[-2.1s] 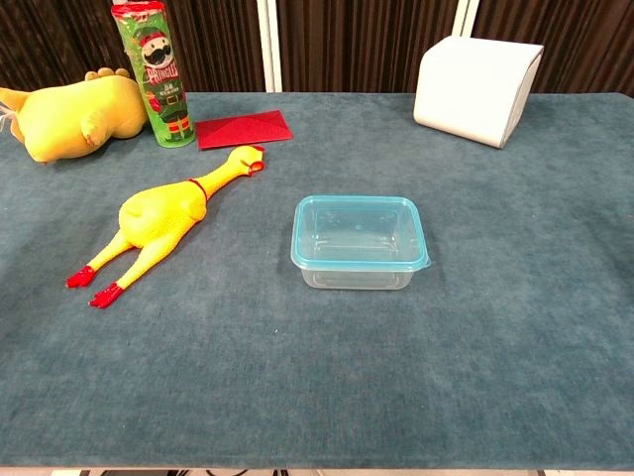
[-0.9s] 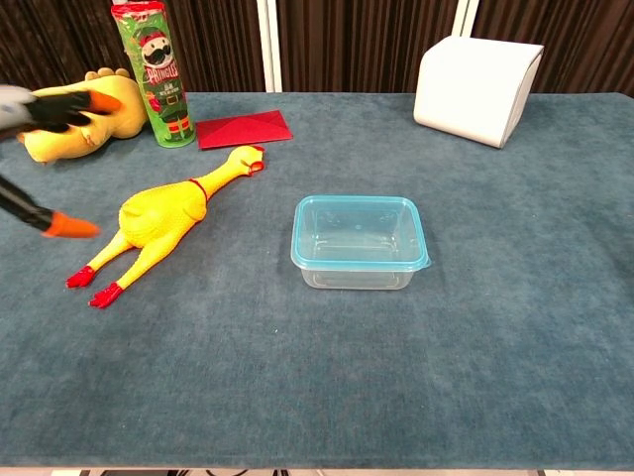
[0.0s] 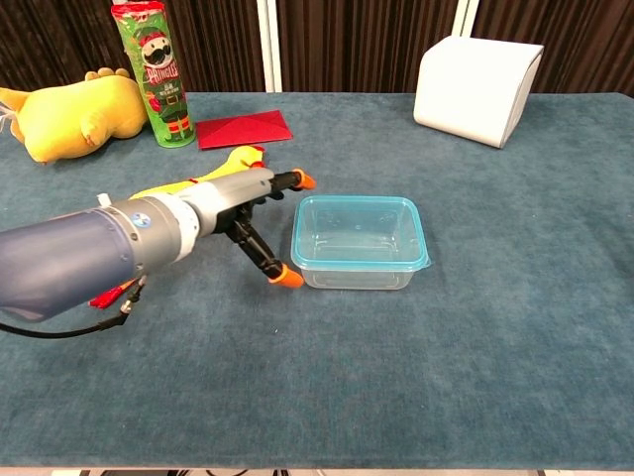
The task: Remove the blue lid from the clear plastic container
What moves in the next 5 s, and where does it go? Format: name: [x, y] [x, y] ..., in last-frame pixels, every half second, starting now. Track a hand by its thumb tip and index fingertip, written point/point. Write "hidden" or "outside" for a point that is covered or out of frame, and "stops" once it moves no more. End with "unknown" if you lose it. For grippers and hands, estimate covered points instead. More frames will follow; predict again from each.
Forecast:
clear plastic container: [358, 248] [363, 249] [374, 242] [376, 241] [375, 243] [377, 248] [380, 258] [387, 267] [394, 267] [404, 269] [416, 276]
translucent blue lid: [359, 232] [364, 232] [376, 227] [377, 228] [377, 231] [379, 236] [382, 248] [389, 256] [396, 256] [407, 257] [419, 264]
left robot hand: [302, 283]/[314, 185] [342, 290]/[350, 193] [356, 277]/[363, 188] [349, 275]/[375, 186] [344, 277]/[377, 188] [344, 280]/[381, 192] [344, 289]/[386, 202] [354, 299]/[390, 211] [361, 300]/[396, 211] [373, 303]/[405, 212] [385, 310]/[415, 218]
right robot hand: outside outside outside outside outside outside [586, 320]/[569, 176] [546, 322]/[539, 185] [533, 334]/[526, 198] [510, 340]/[508, 206] [488, 334]/[496, 205]

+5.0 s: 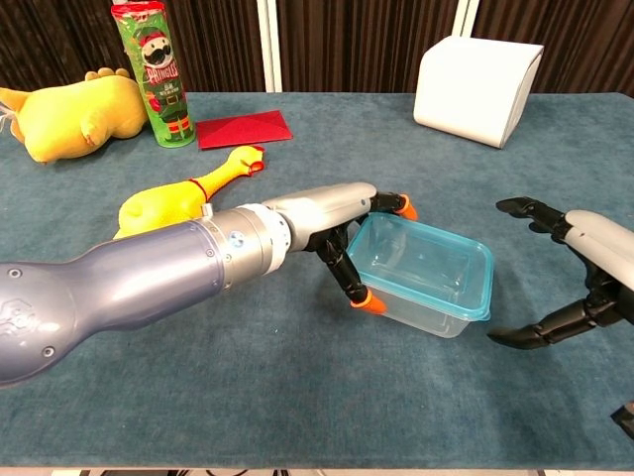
clear plastic container: [416, 276] [424, 282] [424, 284] [421, 282] [422, 281] [424, 284] [439, 298] [437, 291] [430, 286] [423, 285] [421, 288]
translucent blue lid: [419, 264] [428, 270] [428, 271] [424, 267] [425, 264] [428, 260] [448, 258] [447, 254] [452, 242] [459, 230] [463, 226]
left robot hand: [385, 310]/[415, 218] [392, 316]/[423, 224] [392, 318]/[422, 226] [387, 316]/[418, 224] [387, 316]/[415, 225] [386, 316]/[416, 227] [396, 329]/[429, 240] [394, 321]/[426, 233] [387, 317]/[423, 222] [375, 309]/[414, 200] [366, 292]/[407, 178]
right robot hand: [488, 334]/[496, 205] [478, 333]/[490, 206] [475, 328]/[490, 201] [474, 315]/[492, 187] [477, 308]/[494, 179] [472, 298]/[492, 165] [466, 284]/[493, 155] [468, 282]/[484, 183] [480, 258]/[485, 234] [490, 242]/[492, 230] [494, 235]/[498, 222]

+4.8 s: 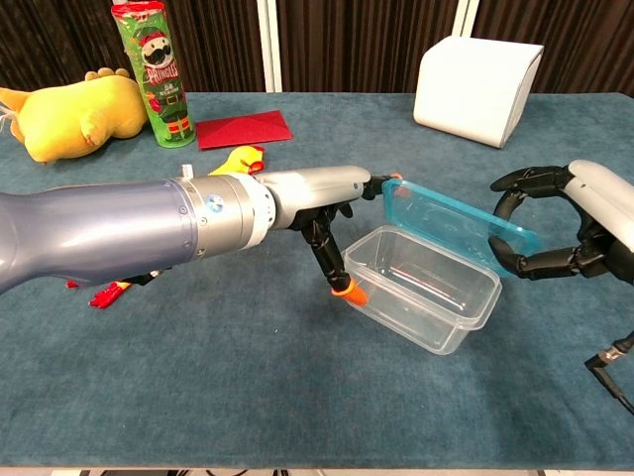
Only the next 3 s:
clear plastic container: [421, 289] [422, 288] [408, 307] stops
translucent blue lid: [459, 227] [469, 225] [468, 232] [482, 198] [538, 165] [562, 181] [532, 197]
left robot hand: [366, 301]/[404, 183] [367, 278]/[410, 169] [371, 242]/[414, 126] [363, 206]/[402, 87] [299, 140]/[342, 16] [121, 126]/[149, 0] outside
right robot hand: [490, 239]/[495, 224] [498, 230]/[503, 218] [500, 223]/[505, 215] [494, 175]/[499, 168] [548, 140]/[553, 132] [598, 161]/[606, 152] outside

